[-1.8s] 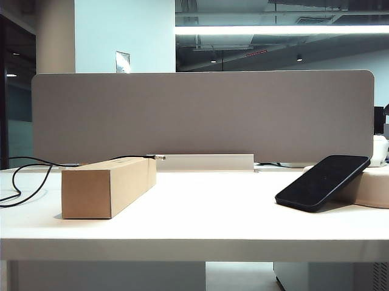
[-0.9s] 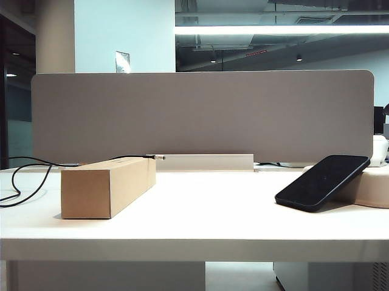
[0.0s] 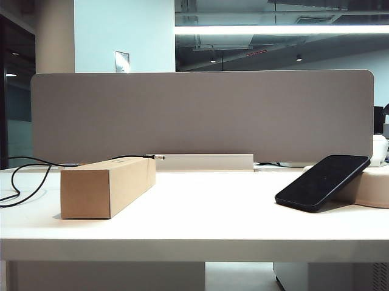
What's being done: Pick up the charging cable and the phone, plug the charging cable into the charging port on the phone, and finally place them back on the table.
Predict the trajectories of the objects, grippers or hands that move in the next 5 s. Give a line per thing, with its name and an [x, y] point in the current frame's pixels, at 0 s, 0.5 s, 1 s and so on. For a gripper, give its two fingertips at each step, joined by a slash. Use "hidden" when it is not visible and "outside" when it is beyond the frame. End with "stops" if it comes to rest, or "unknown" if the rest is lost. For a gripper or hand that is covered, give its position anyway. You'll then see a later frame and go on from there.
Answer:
black smartphone: [322, 182] [322, 182] [322, 182] [322, 182] [322, 182] [322, 182] [322, 182] [320, 180] [312, 173] [308, 165] [309, 78]
robot's left gripper: outside outside [17, 39]/[18, 38] [47, 30]/[48, 29] [67, 32]/[68, 32] [64, 27]/[65, 27] [64, 17]/[65, 17] [64, 17]/[65, 17] [63, 18]/[64, 18] [64, 17]/[64, 17] [95, 39]/[95, 38]
robot's right gripper: outside outside outside [352, 150]/[386, 175] [326, 162]/[363, 196] [311, 176]/[350, 210] [307, 174]/[343, 207] [307, 187]/[326, 204] [309, 186]/[312, 189] [302, 182]/[304, 184] [305, 90]/[306, 92]

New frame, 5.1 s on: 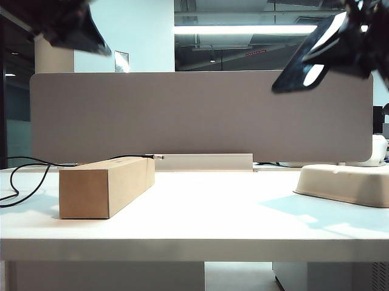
black smartphone: [310, 52] [320, 34] [327, 45] [329, 51] [331, 56] [330, 56] [331, 59] [331, 59] [330, 55] [325, 37] [313, 8]
black charging cable: [52, 167] [52, 167] [52, 167] [52, 167] [52, 167] [52, 167] [52, 167] [50, 165] [56, 159] [62, 141] [63, 121]
robot's left gripper: [106, 52]/[107, 52] [134, 81]/[134, 81] [151, 96]/[151, 96] [155, 129]/[155, 129] [161, 141]/[163, 148] [158, 153]/[159, 161] [160, 158]/[161, 164] [158, 161]/[158, 163] [161, 153]/[161, 154] [178, 82]/[179, 82] [172, 16]/[172, 16]
robot's right gripper: [308, 68]/[310, 70] [323, 38]/[325, 40] [324, 57]/[326, 59] [326, 65]/[328, 67] [327, 71]/[329, 73] [325, 71]/[327, 73] [326, 73]/[328, 75] [326, 73]/[328, 75] [326, 74]/[329, 76] [320, 53]/[322, 55] [310, 4]/[312, 6]

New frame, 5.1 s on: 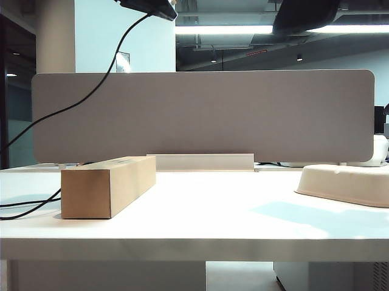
black smartphone: [311, 4] hidden hidden hidden hidden hidden hidden hidden hidden hidden [292, 25]
black charging cable: [63, 119] [64, 113] [70, 106] [78, 113] [80, 116] [80, 116] [81, 116] [83, 117] [87, 125] [92, 131] [115, 160]
robot's left gripper: [172, 15]/[173, 14] outside outside outside outside outside outside outside outside [243, 3]/outside [188, 6]/outside
robot's right gripper: outside/[311, 0] outside outside outside outside outside outside outside outside outside [289, 33]/[291, 36]

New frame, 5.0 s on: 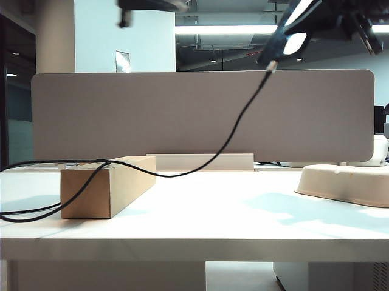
black smartphone: [292, 25] [310, 91] [327, 143] [342, 161] [340, 171] [338, 172] [340, 172] [346, 177] [350, 178] [353, 179] [353, 178]
black charging cable: [117, 162] [115, 170] [121, 177] [129, 179] [127, 177] [126, 177] [127, 178] [128, 180] [128, 183] stops
beige paper tray: [348, 184] [348, 184] [348, 184] [348, 184] [348, 184] [349, 184] [351, 183] [354, 183] stops
robot's left gripper: [180, 6]/outside [138, 14]/[138, 14] [135, 21]/[135, 21] [127, 33]/[128, 33] [120, 37]/[121, 37] [99, 46]/[100, 46] [76, 30]/[76, 30] [61, 12]/[61, 12] outside outside [50, 24]/[50, 24]
robot's right gripper: [291, 37]/[293, 40] [309, 95]/[311, 97] [333, 163]/[335, 165] [341, 165]/[344, 167] [337, 181]/[339, 183] [340, 184]/[342, 186] [346, 187]/[348, 189] [349, 192]/[361, 200] [351, 195]/[388, 219] [367, 197]/outside outside

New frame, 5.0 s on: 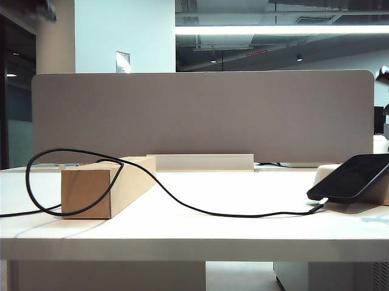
robot's left gripper: [50, 18]/[50, 18] [48, 30]/[48, 30] [23, 32]/[24, 32] [5, 69]/[6, 69] [2, 105]/[3, 105] [1, 126]/[2, 126] outside outside outside outside outside

